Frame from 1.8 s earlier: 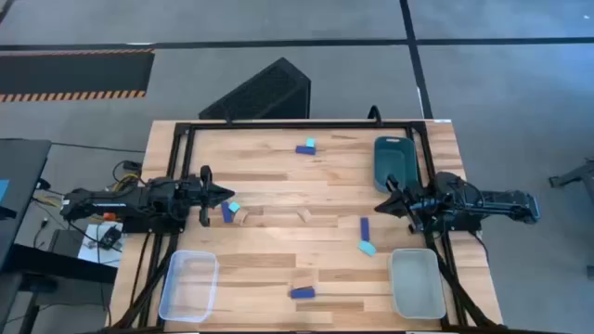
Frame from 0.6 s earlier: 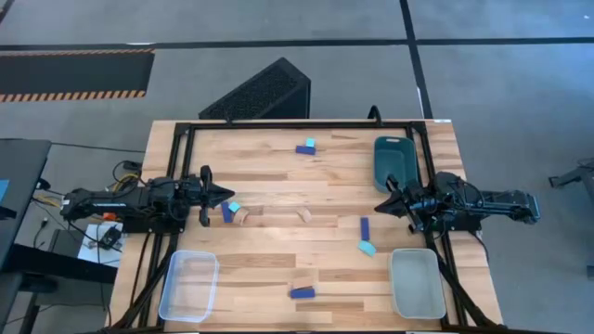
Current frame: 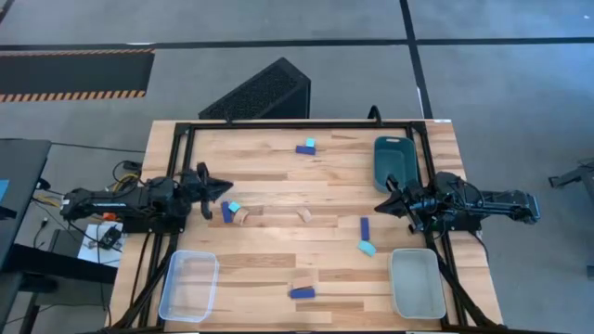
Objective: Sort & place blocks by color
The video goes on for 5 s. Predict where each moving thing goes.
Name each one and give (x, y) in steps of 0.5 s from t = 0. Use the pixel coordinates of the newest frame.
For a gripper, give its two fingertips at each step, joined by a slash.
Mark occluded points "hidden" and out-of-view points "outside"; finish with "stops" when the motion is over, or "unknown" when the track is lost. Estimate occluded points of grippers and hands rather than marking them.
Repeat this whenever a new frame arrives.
robot's left gripper: (233, 183)/(233, 183) (232, 179)/(232, 179) (226, 166)/(226, 166) (225, 164)/(225, 164) (220, 158)/(221, 159) (223, 149)/(224, 152) (238, 143)/(243, 149) (242, 140)/(248, 145) (246, 144)/(252, 149) (252, 145)/(257, 152) (254, 146)/(259, 153)
robot's right gripper: (375, 211)/(375, 210) (375, 210)/(375, 210) (377, 206)/(377, 206) (383, 185)/(382, 185) (379, 171)/(379, 170) (370, 148)/(369, 146) (347, 142)/(350, 139) (336, 143)/(342, 140) (346, 197)/(354, 192) (361, 222)/(375, 214) (355, 231)/(369, 224)

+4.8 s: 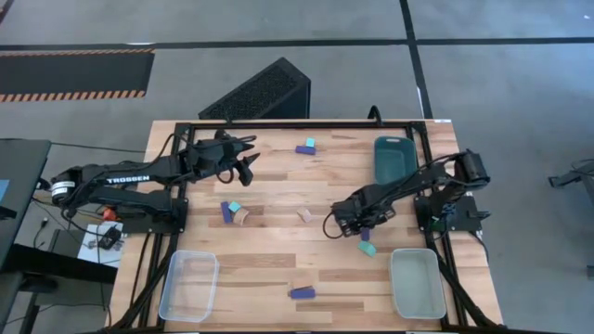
dark blue rectangular block: (365, 228) hidden hidden hidden hidden hidden (383, 173) stops
dark blue rectangular block: (305, 150) (305, 150) (305, 150) (305, 150) (305, 150) (305, 150) (305, 150) (305, 150) (304, 150) (302, 149) (318, 145)
robot's left gripper: (254, 147)/(259, 153) (253, 145)/(259, 151) (253, 146)/(259, 150) (251, 146)/(257, 149) (251, 149)/(256, 153) (252, 158)/(258, 162) (253, 160)/(258, 164) (244, 179)/(249, 182) stops
robot's right gripper: (359, 230)/(374, 223) (356, 222)/(361, 219) (359, 171)/(362, 169) (386, 163)/(390, 161) (384, 171)/(390, 168) (366, 158)/(377, 153) (315, 148)/(322, 140) (310, 155)/(312, 149) (313, 147)/(313, 146) (311, 154)/(311, 154) (324, 170)/(324, 170)

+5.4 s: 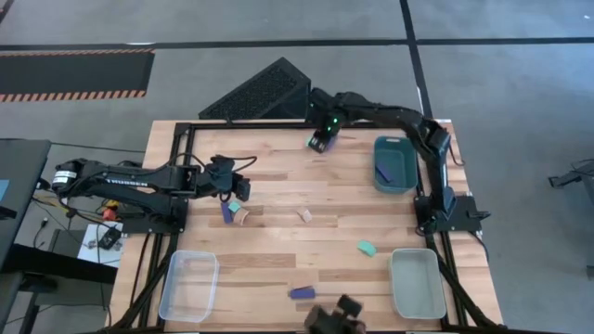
dark blue rectangular block: (330, 142) (330, 144) hidden (333, 147) (334, 150) (337, 154) hidden (387, 170) (394, 170) stops
robot's left gripper: (244, 177)/(249, 180) (243, 175)/(249, 178) (243, 175)/(248, 178) (240, 168)/(245, 170) (239, 168)/(245, 171) (238, 170)/(244, 173) (236, 166)/(242, 169) (238, 163)/(245, 165) (239, 176)/(245, 178) (234, 185)/(239, 188) (232, 180)/(237, 184)
robot's right gripper: (317, 141)/(321, 136) (326, 147)/(331, 142) (329, 160)/(333, 154) (326, 146)/(339, 142) (326, 155)/(339, 151) (334, 156)/(338, 153) (381, 153)/(385, 151) (388, 173)/(395, 170) (379, 174)/(391, 170) (342, 160)/(352, 156) (290, 174)/(297, 166)

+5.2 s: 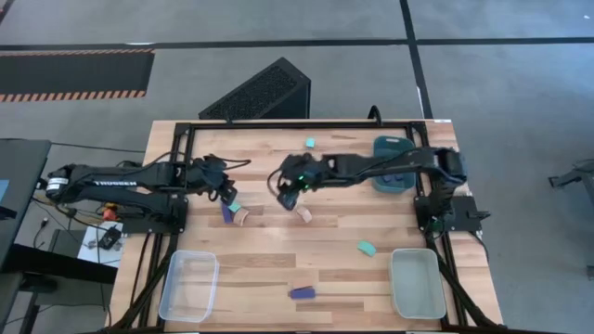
dark blue rectangular block: (303, 293) (303, 293) (303, 293) (303, 293) hidden hidden hidden hidden hidden hidden (390, 172)
natural wood rectangular block: (303, 282) (303, 282) (303, 282) (303, 282) hidden hidden hidden hidden (295, 269) stops
robot's left gripper: (229, 177)/(234, 181) (242, 181)/(245, 187) (265, 214)/(268, 220) (267, 249)/(270, 254) (269, 247)/(271, 253) (267, 245)/(270, 251) (264, 238)/(267, 244) (266, 218)/(269, 225) (256, 172)/(259, 180) (243, 171)/(246, 178) (242, 156)/(247, 161)
robot's right gripper: (276, 189)/(282, 179) (290, 226)/(294, 216) (309, 266)/(311, 256) (307, 296)/(307, 286) (308, 301)/(307, 291) (302, 293)/(301, 276) (305, 288)/(303, 279) (317, 277)/(315, 269) (330, 206)/(332, 199) (378, 171)/(384, 168) (387, 170)/(394, 168)

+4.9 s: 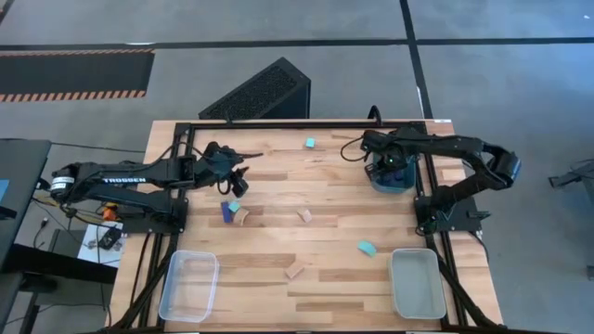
robot's left gripper: (243, 160)/(248, 166) (234, 158)/(240, 161) (225, 172)/(231, 175) (221, 182)/(227, 185) (206, 180)/(212, 183) (202, 180)/(208, 184) (202, 178)/(208, 181) stops
robot's right gripper: (387, 171)/(393, 168) (381, 171)/(394, 165) (324, 162)/(335, 155) (272, 186)/(279, 175) (242, 197)/(248, 185) (227, 212)/(229, 199) (228, 213)/(228, 199) (246, 215)/(245, 202) (233, 220)/(232, 207) (224, 222)/(222, 209) (233, 221)/(231, 209)

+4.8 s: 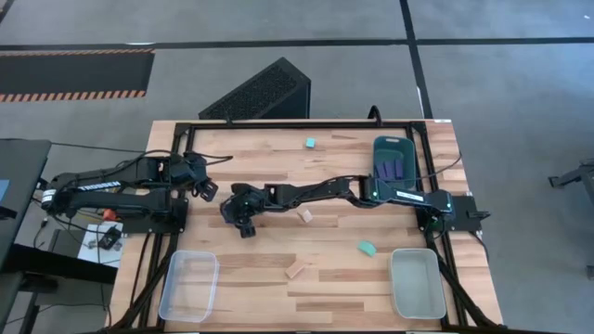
robot's right gripper: (230, 223)/(228, 210) (243, 216)/(240, 203) (242, 219)/(241, 206) (238, 229)/(237, 216) (239, 224)/(241, 211) (238, 222)/(242, 209) (244, 217)/(248, 206) (246, 209)/(248, 205) (237, 219)/(239, 211) (238, 210)/(238, 207) (249, 213)/(249, 212)

